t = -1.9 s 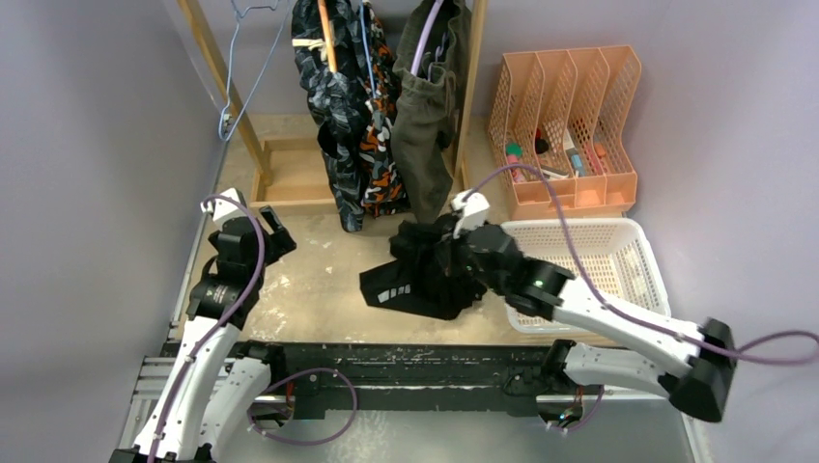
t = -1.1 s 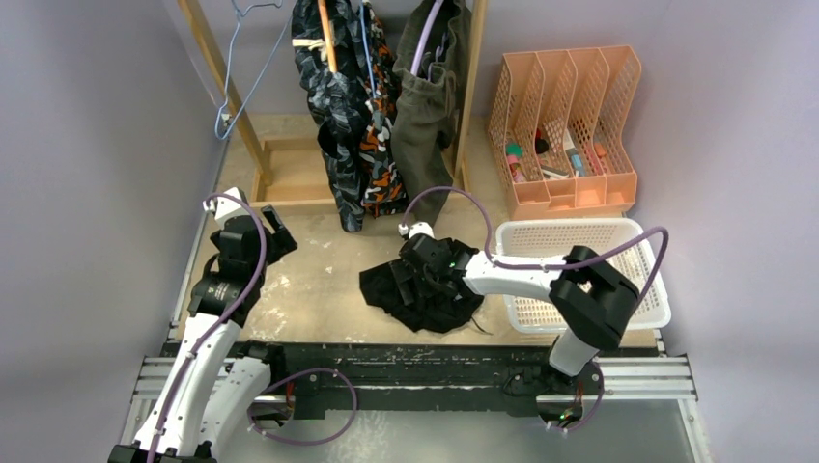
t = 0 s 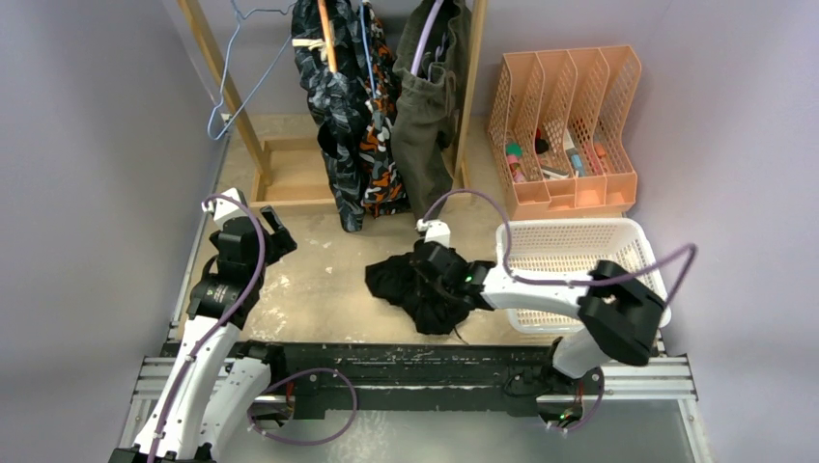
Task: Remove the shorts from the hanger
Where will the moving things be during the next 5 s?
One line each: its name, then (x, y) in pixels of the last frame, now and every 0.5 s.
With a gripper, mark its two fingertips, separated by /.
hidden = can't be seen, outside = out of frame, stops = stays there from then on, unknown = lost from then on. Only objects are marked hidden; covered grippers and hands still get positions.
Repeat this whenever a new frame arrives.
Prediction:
black shorts: (422, 287) (466, 254) (509, 222) (552, 194) (568, 226) (583, 258) (589, 272) (583, 270) (581, 274) (576, 269) (573, 263)
white plastic basket: (582, 275) (582, 275) (582, 275) (582, 275) (582, 275) (582, 275) (582, 275) (582, 275) (581, 272) (577, 264) (572, 259)
robot's right gripper: (417, 279)/(422, 278) (446, 234)/(451, 233) (497, 195)/(503, 196) (547, 189)/(553, 192) (583, 227)/(587, 232) (610, 262)/(612, 268) (604, 244)/(613, 274) (599, 222)/(610, 240) (543, 219)/(560, 233) (523, 210)/(540, 218) (495, 210)/(513, 212)

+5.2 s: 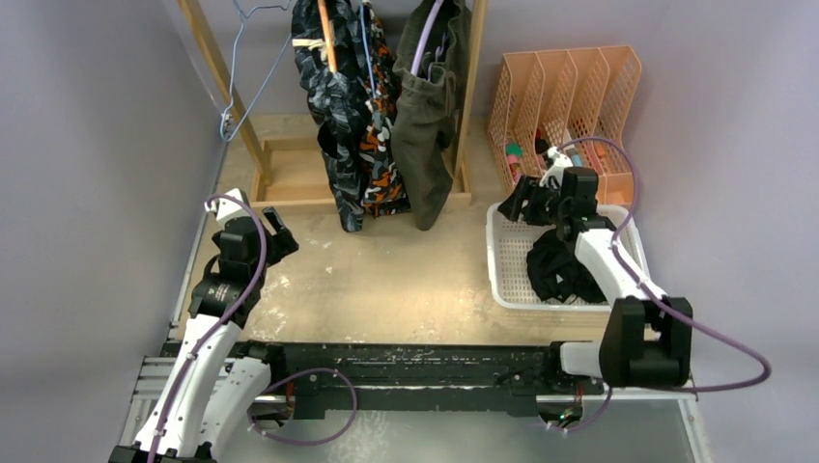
orange hanger: (326, 33) (326, 33) (326, 33) (326, 33) (326, 33) (326, 33) (326, 32) (327, 31) (323, 32) (317, 34) (306, 40)
robot's left gripper: (257, 247)/(287, 232) (258, 239)/(291, 223) (265, 142)/(293, 125) (304, 88)/(338, 76) (311, 90)/(349, 83) (326, 76)/(359, 76) (326, 79)/(349, 79) (320, 77)/(344, 77) (328, 78)/(334, 78) (323, 79)/(328, 79) (317, 77)/(323, 77)
robot's right gripper: (499, 207)/(519, 209) (473, 200)/(494, 192) (454, 223)/(474, 216) (457, 229)/(479, 223) (460, 231)/(484, 226) (464, 234)/(490, 230) (468, 232)/(495, 228) (470, 231)/(497, 227) stops

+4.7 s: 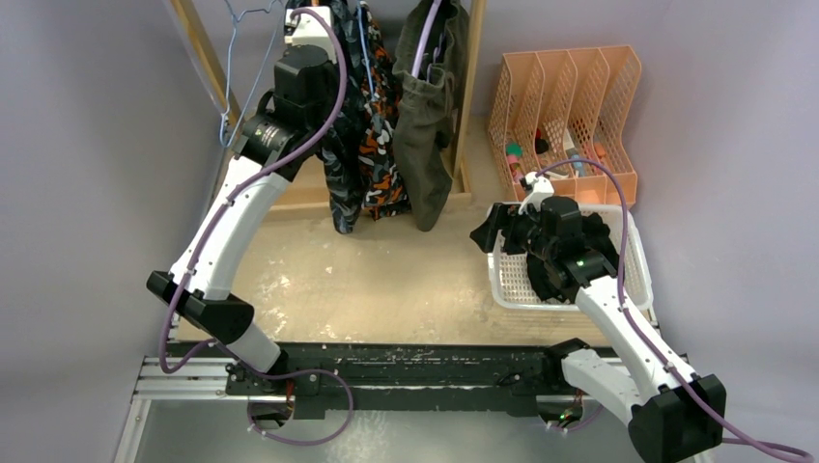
dark gray patterned shorts: (326, 104) (319, 109) (310, 120) (297, 167) (291, 232) (310, 267) (319, 270) (328, 272) (341, 274) (361, 277) (374, 275)
orange hanger: (315, 35) (299, 45) (281, 66) (257, 130) (242, 193) (295, 232) (314, 244) (332, 254) (344, 250) (359, 242) (375, 235)
robot's left gripper: (323, 78)/(329, 78) (309, 81)/(315, 81) (294, 107)/(300, 106) (265, 179)/(271, 178) (254, 235)/(260, 234) (300, 275)/(305, 275) (324, 289)/(328, 290) (336, 294)/(340, 295) (343, 292)/(345, 294) (355, 285)/(356, 287) (368, 274)/(369, 276)
robot's right gripper: (473, 233)/(501, 231) (472, 234)/(501, 232) (472, 234)/(501, 232) (471, 233)/(499, 233) (466, 229)/(493, 231) (464, 233)/(489, 237) (462, 236)/(485, 241) (457, 241)/(478, 246) (450, 246)/(467, 238) (435, 244)/(450, 228) (428, 212)/(450, 195)

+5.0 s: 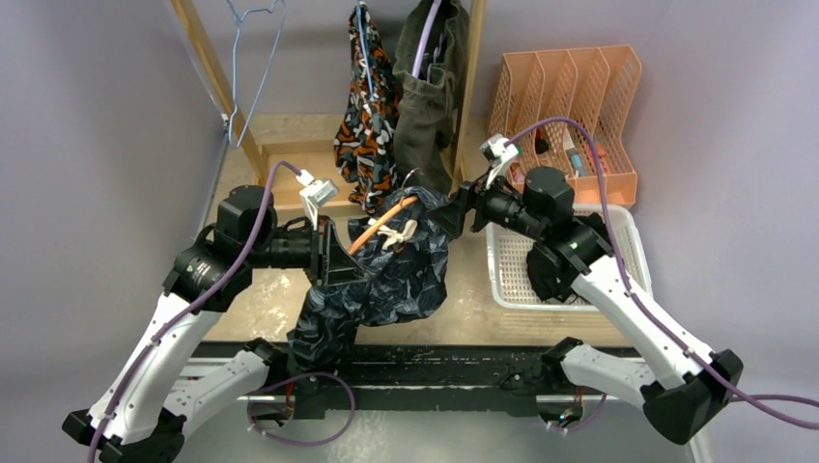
orange hanger: (376, 234) (388, 229) (389, 230) (389, 229) (390, 227) (392, 224) (389, 228) (386, 236) (388, 237) (390, 236) (394, 231)
robot's right gripper: (428, 211)/(450, 195) (450, 192)/(457, 188) (460, 190)/(475, 187) (453, 194)/(475, 184) (445, 200)/(447, 199) (452, 193)/(465, 189) (447, 196)/(457, 190) (434, 212)/(448, 205) (456, 195)/(456, 195) (463, 200)/(466, 200) (461, 211)/(464, 211)

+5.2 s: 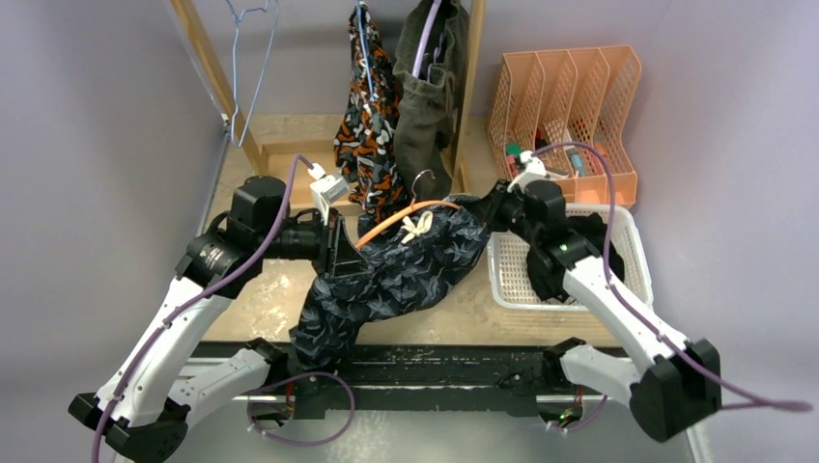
dark gray patterned shorts: (383, 275) (383, 274) (383, 273) (381, 273) (377, 274) (374, 275) (372, 276) (369, 275) (366, 276) (363, 279) (360, 283)
orange hanger: (398, 229) (397, 226) (395, 224) (391, 224) (386, 226) (383, 225) (381, 223) (379, 218) (378, 215) (385, 209) (394, 202)
robot's left gripper: (371, 265)/(373, 267) (370, 264)/(372, 267) (359, 269)/(361, 271) (356, 265)/(358, 268) (348, 267)/(350, 270) (344, 271)/(346, 274) (339, 269)/(342, 272) (328, 252)/(332, 255) (325, 255)/(328, 258) (330, 251)/(333, 254) (335, 240)/(338, 244)
robot's right gripper: (470, 206)/(474, 206) (469, 203)/(472, 204) (463, 205)/(465, 206) (472, 202)/(474, 202) (465, 208)/(467, 209) (460, 220)/(462, 220) (457, 227)/(457, 227) (470, 202)/(470, 202) (463, 223)/(472, 223) (475, 201)/(486, 199) (470, 201)/(481, 194)

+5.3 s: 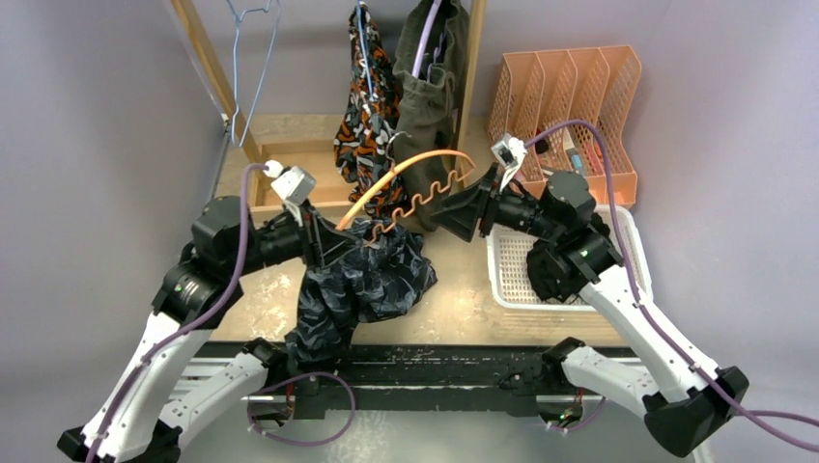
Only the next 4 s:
dark gray patterned shorts: (358, 285) (364, 283) (370, 281) (377, 282) (384, 285) (391, 287) stops
orange hanger: (401, 197) (428, 192) (455, 187) (478, 183) (498, 178) (519, 173) (503, 180) (469, 205) (450, 215)
robot's left gripper: (358, 237)/(361, 240) (383, 225)/(385, 227) (406, 224)/(408, 226) (425, 221)/(427, 224) (421, 204)/(425, 210) (389, 229)/(396, 234) (366, 235)/(386, 244) (362, 244)/(384, 256) (377, 257)/(396, 271)
robot's right gripper: (432, 213)/(441, 200) (411, 199)/(418, 194) (414, 180)/(420, 179) (440, 168)/(440, 168) (441, 155)/(441, 155) (459, 165)/(459, 165) (448, 180)/(448, 180) (422, 209)/(423, 209) (414, 204)/(414, 204)

